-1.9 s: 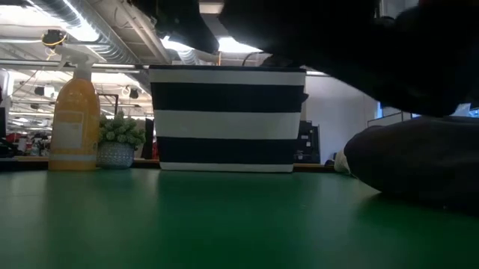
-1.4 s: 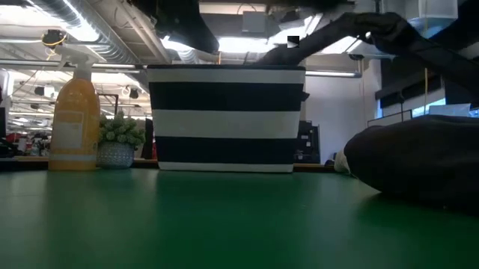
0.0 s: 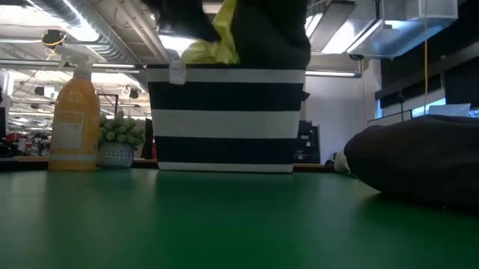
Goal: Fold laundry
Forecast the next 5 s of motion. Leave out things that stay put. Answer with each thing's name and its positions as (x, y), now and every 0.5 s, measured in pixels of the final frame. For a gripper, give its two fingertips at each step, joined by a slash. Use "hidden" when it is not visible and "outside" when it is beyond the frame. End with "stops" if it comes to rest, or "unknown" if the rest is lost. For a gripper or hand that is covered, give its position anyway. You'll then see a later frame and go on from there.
dark green garment: (266, 31) (271, 31) (271, 31) (269, 30) (266, 27) (262, 24) (231, 17) (238, 63) (199, 104) (177, 120) (179, 127)
yellow cloth: (216, 41) (219, 43) (219, 43) (219, 45) (202, 53) (186, 61) hidden hidden hidden hidden hidden
robot's left gripper: (214, 39)/(220, 37) outside (216, 20)/(225, 23) (212, 42)/(213, 43) (190, 44)/(190, 45) (182, 21)/(184, 24) outside outside outside (162, 17)/(168, 15) (169, 35)/(176, 31)
robot's right gripper: outside outside outside outside outside outside outside outside (221, 15)/(221, 15) (226, 56)/(226, 56) (241, 104)/(241, 104)

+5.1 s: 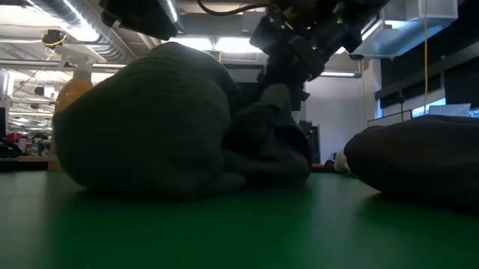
robot's left gripper: (170, 37)/(177, 34) (173, 45)/(180, 42) (173, 45)/(181, 43) (179, 65)/(186, 64) (180, 72)/(184, 72) (186, 69)/(190, 66) (190, 69)/(190, 67) (191, 65)/(188, 58) (199, 34)/(192, 18) (209, 103)/(207, 99) (209, 87)/(193, 70)
robot's right gripper: (243, 109)/(243, 109) (242, 111)/(242, 111) (240, 125)/(240, 125) (240, 125)/(240, 125) (232, 115)/(232, 116) (229, 112)/(230, 112) (223, 106)/(224, 106) (221, 103)/(224, 107) (218, 101)/(224, 106) (215, 95)/(221, 102) (215, 95)/(221, 102)

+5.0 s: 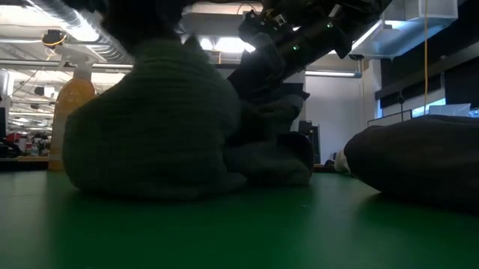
robot's left gripper: (209, 87)/(193, 70) outside (215, 58)/(205, 54) (216, 60)/(208, 58) (218, 64)/(212, 66) (223, 70)/(217, 74) (238, 75)/(234, 77) (242, 74)/(237, 75) (243, 73)/(239, 73) (243, 73)/(239, 73) (227, 68)/(223, 69)
robot's right gripper: (215, 95)/(221, 102) (217, 99)/(223, 105) (229, 81)/(232, 92) (233, 81)/(239, 95) (245, 93)/(248, 105) (267, 101)/(267, 109) (298, 117)/(293, 121) (300, 137)/(293, 137) (283, 127)/(277, 133) stops

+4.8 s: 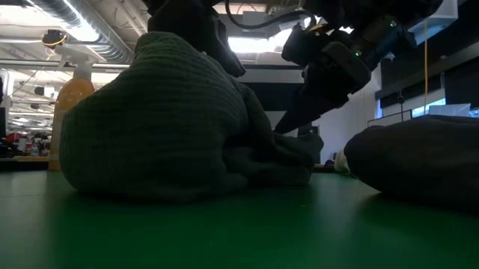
dark green garment: (181, 129) (181, 129) (181, 129) (182, 129) (182, 127) (184, 120) (186, 112) (184, 108) (186, 108) (184, 99) (183, 88)
robot's left gripper: (244, 72)/(240, 73) (215, 38)/(211, 35) (210, 56)/(206, 53) (206, 73)/(202, 71) (212, 61)/(206, 54) (210, 58)/(203, 48) (206, 51)/(198, 42) (201, 44)/(192, 35) (191, 49)/(179, 38) (180, 42)/(166, 30) (200, 30)/(192, 23)
robot's right gripper: (279, 126)/(275, 133) (276, 123)/(273, 130) (268, 124)/(267, 133) (268, 142)/(266, 146) (258, 127)/(258, 128) (244, 83)/(244, 83) (245, 41)/(245, 41) (241, 28)/(241, 28) (233, 17)/(233, 17) outside outside

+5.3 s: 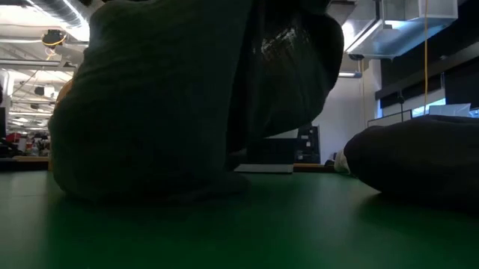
dark green garment: (186, 85) (186, 86) (186, 86) (190, 89) (209, 91) (224, 90) (207, 90) (191, 90) (186, 87) (182, 89) (177, 91)
robot's left gripper: (211, 46)/(202, 36) (221, 76)/(212, 61) (213, 33)/(188, 8) (215, 12)/outside (247, 15)/(245, 13) outside outside outside outside outside outside

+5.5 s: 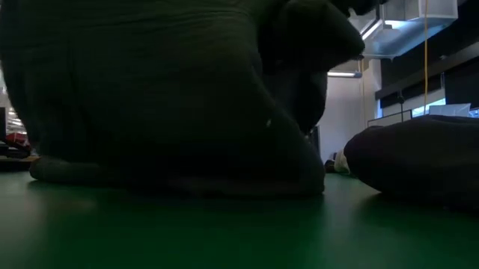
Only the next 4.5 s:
dark green garment: (172, 93) (170, 129) (168, 164) (185, 177) (189, 179) (189, 179) (189, 179) (187, 177) (180, 159) (174, 142)
robot's left gripper: outside outside outside outside (88, 1)/outside (123, 13)/outside (149, 46)/(142, 41) (155, 58)/(148, 55) (159, 62)/(152, 60) (156, 64)/(149, 60)
robot's right gripper: (293, 2)/(292, 3) outside/(312, 2) outside/(280, 23) outside/(271, 13) outside/(249, 29) (200, 33)/(188, 55) (182, 88)/(179, 98) (193, 131)/(189, 133) (204, 132)/(203, 132) (240, 93)/(240, 93)

